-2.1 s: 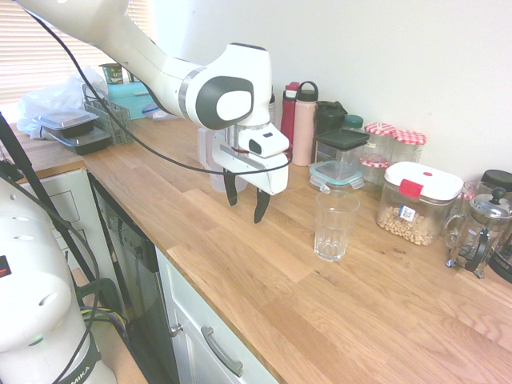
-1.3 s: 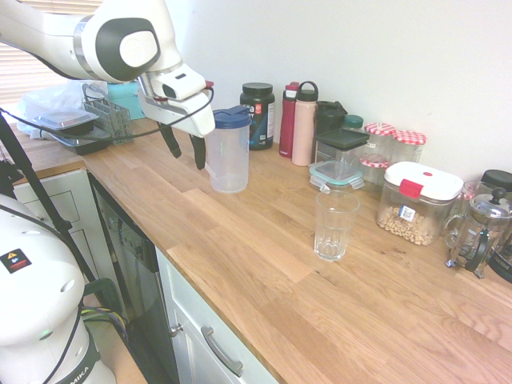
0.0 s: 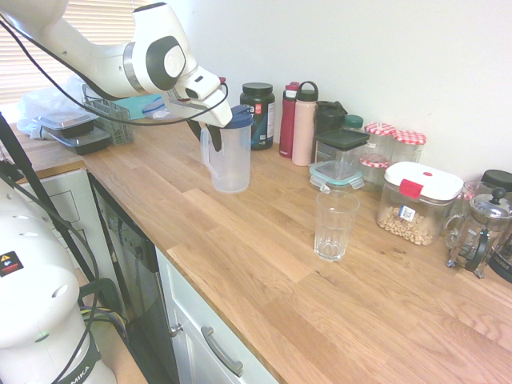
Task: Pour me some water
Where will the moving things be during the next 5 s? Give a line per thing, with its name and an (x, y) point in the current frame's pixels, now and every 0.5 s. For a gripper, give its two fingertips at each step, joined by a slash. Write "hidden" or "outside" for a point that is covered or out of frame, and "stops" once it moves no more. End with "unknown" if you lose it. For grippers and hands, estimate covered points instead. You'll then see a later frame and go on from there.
clear plastic pitcher with blue lid: (229, 148) (230, 146) (218, 147) (206, 147) (226, 156) (269, 200) (341, 233) (376, 240) (377, 224) (383, 222) (381, 226)
gripper: (219, 146)/(206, 143) (215, 145)/(211, 144) (205, 143)/(204, 142) (184, 142)/(182, 141) (197, 152)/(194, 151) (248, 220)/(244, 218) (348, 228)/(342, 227) (376, 195)/(370, 195) (370, 166)/(365, 167) (377, 169)/(372, 170) (373, 168)/(368, 170)

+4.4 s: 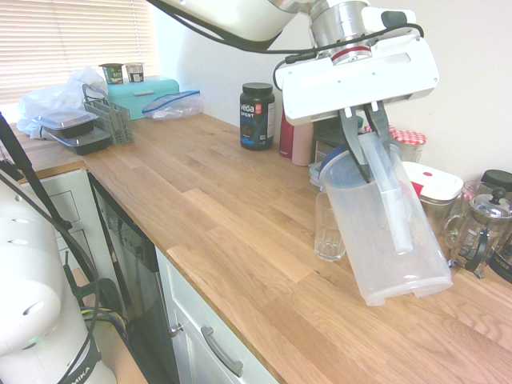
clear plastic pitcher with blue lid: (383, 222) (381, 225) (379, 227) (380, 212) (379, 220) (383, 226) (349, 220) (283, 197) (237, 156) (211, 144) (220, 152)
gripper: (377, 169)/(372, 170) (373, 167)/(368, 168) (373, 174)/(368, 175) (382, 157)/(376, 157) (369, 194)/(364, 193) (377, 209)/(372, 207) (322, 231)/(318, 228) (254, 191)/(251, 190) (216, 151)/(214, 150) (195, 141)/(193, 141) (205, 149)/(203, 148)

